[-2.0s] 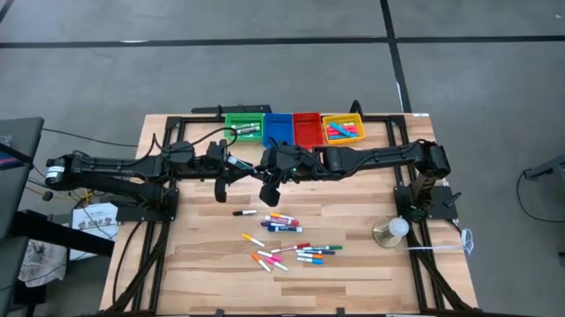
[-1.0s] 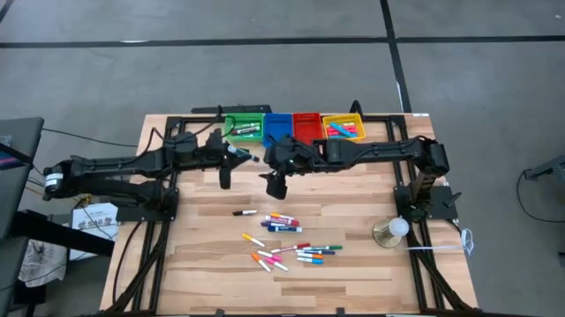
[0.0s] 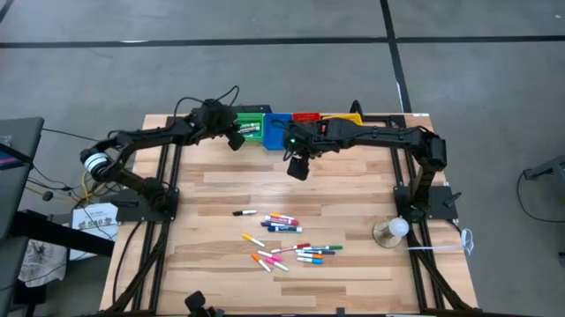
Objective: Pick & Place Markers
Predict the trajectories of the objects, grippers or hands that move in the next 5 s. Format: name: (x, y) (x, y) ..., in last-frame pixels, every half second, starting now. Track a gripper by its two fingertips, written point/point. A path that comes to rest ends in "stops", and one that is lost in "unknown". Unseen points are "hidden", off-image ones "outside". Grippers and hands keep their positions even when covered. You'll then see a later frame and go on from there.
robot's left gripper: (238, 123)/(241, 126) (234, 126)/(239, 133) (239, 123)/(245, 132) (241, 154)/(243, 164) (244, 217)/(243, 227) (250, 233)/(251, 241) (250, 239)/(249, 247) (248, 235)/(247, 244) stops
robot's right gripper: (293, 161)/(298, 148) (295, 165)/(299, 151) (304, 171)/(310, 158) (305, 205)/(311, 192) (304, 240)/(308, 224) (298, 245)/(303, 230) (287, 244)/(290, 229) (283, 241)/(285, 227) stops

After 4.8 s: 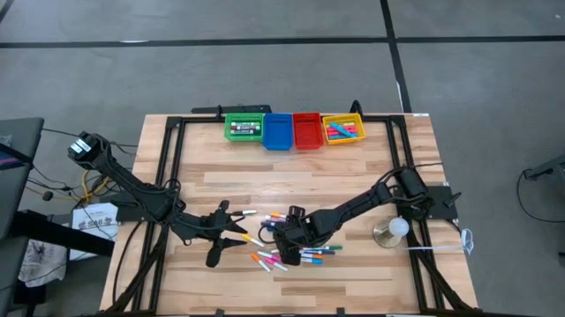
thick blue marker: (284, 229) hidden hidden hidden hidden hidden (285, 232) (274, 230) (255, 216) (235, 197) (228, 192)
robot's left gripper: (248, 234)/(246, 243) (248, 234)/(246, 243) (248, 234)/(246, 243) (248, 234)/(246, 243) (248, 234)/(246, 243) (248, 234)/(246, 243) (249, 231)/(248, 241) (248, 229)/(247, 238) (228, 199)/(228, 208) (225, 186)/(225, 200) (238, 184)/(236, 199)
robot's right gripper: (282, 244)/(284, 230) (283, 241)/(285, 228) (287, 238)/(287, 233) (286, 239)/(286, 239) (286, 245)/(286, 239) (287, 245)/(288, 236) (287, 236)/(288, 233) (281, 240)/(281, 237) (257, 222)/(258, 219) (238, 201)/(239, 197) (233, 198)/(234, 194)

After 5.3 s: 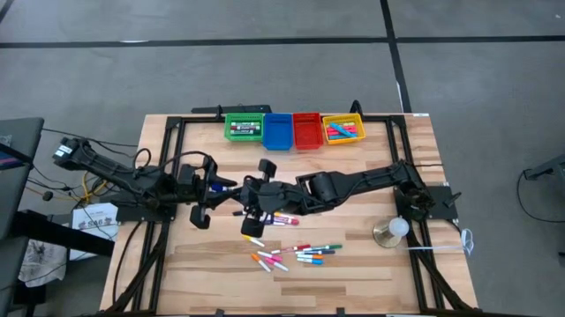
thick blue marker: (227, 191) (225, 176) (220, 149) (224, 130) hidden hidden hidden hidden hidden hidden hidden
robot's left gripper: (239, 183)/(238, 190) (238, 172)/(238, 176) (233, 143)/(234, 147) (235, 120)/(237, 122) (246, 113)/(248, 115) (241, 117)/(243, 120) (239, 113)/(243, 120) (230, 113)/(235, 120) (231, 146)/(233, 150) (247, 132)/(249, 137) (252, 119)/(255, 123)
robot's right gripper: (233, 198)/(234, 193) (233, 191)/(236, 180) (253, 176)/(258, 159) (285, 146)/(289, 131) (287, 123)/(291, 110) (288, 127)/(291, 114) (288, 127)/(291, 114) (293, 131)/(296, 118) (291, 135)/(293, 122) stops

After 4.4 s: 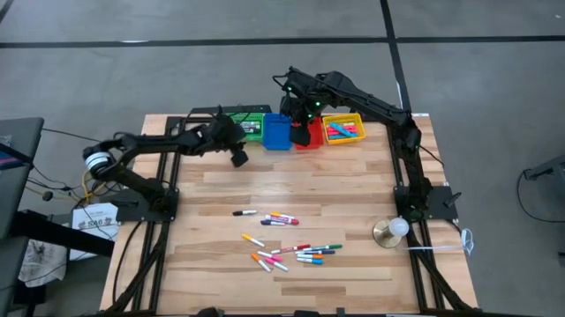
robot's left gripper: (244, 138)/(246, 142) (253, 120)/(256, 125) (245, 123)/(248, 128) (244, 161)/(245, 166) (240, 198)/(238, 204) (248, 212)/(247, 220) stops
robot's right gripper: (290, 137)/(292, 124) (290, 136)/(292, 124) (291, 155)/(292, 143) (278, 185)/(280, 170) (285, 227)/(286, 211) (289, 240)/(290, 225) (301, 232)/(299, 217) (283, 230)/(285, 215) (292, 230)/(293, 222) (295, 231)/(296, 229) (296, 227)/(296, 224)

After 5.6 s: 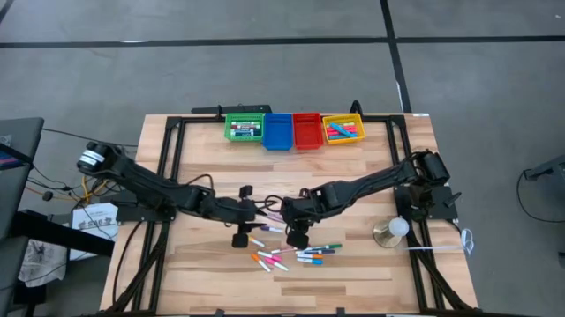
thick red marker: (282, 221) (278, 223) (277, 223) (274, 222) (273, 219) (262, 189) (243, 141) (243, 123) stops
robot's left gripper: (267, 216)/(266, 224) (269, 215)/(268, 223) (269, 212)/(268, 224) (269, 217)/(268, 223) (269, 216)/(268, 220) (266, 201)/(265, 204) (235, 138)/(236, 142) (239, 121)/(240, 125) (239, 121)/(240, 127) (240, 121)/(242, 130) (238, 142)/(240, 151)
robot's right gripper: (291, 226)/(292, 223) (291, 232)/(291, 229) (288, 232)/(288, 229) (285, 228)/(285, 225) (285, 227)/(286, 224) (292, 232)/(293, 218) (289, 187)/(295, 172) (295, 147)/(303, 134) (295, 148)/(302, 135) (297, 158)/(304, 145) (290, 182)/(297, 169)

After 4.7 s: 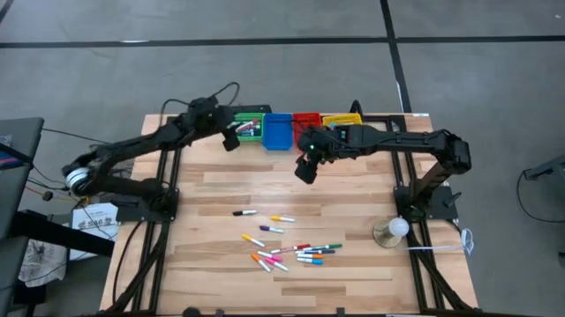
thin red marker: (290, 248) (290, 248) (290, 248) (290, 248) (290, 248) (290, 247) (285, 227) (287, 180) (294, 147) hidden hidden
robot's left gripper: (239, 115)/(243, 124) (236, 170)/(235, 179) (241, 227)/(239, 236) (252, 245)/(251, 255) (253, 246)/(252, 256) (253, 246)/(252, 256) (249, 239)/(248, 249) (230, 203)/(229, 215) (223, 178)/(224, 189) (222, 155)/(226, 163) (224, 151)/(228, 159)
robot's right gripper: (298, 164)/(306, 151) (284, 203)/(289, 189) (297, 235)/(300, 221) (295, 250)/(296, 238) (290, 253)/(291, 242) (291, 247)/(291, 246) (284, 238)/(285, 236) (287, 174)/(288, 173) (293, 154)/(294, 152) (302, 121)/(303, 120) (306, 125)/(307, 125)

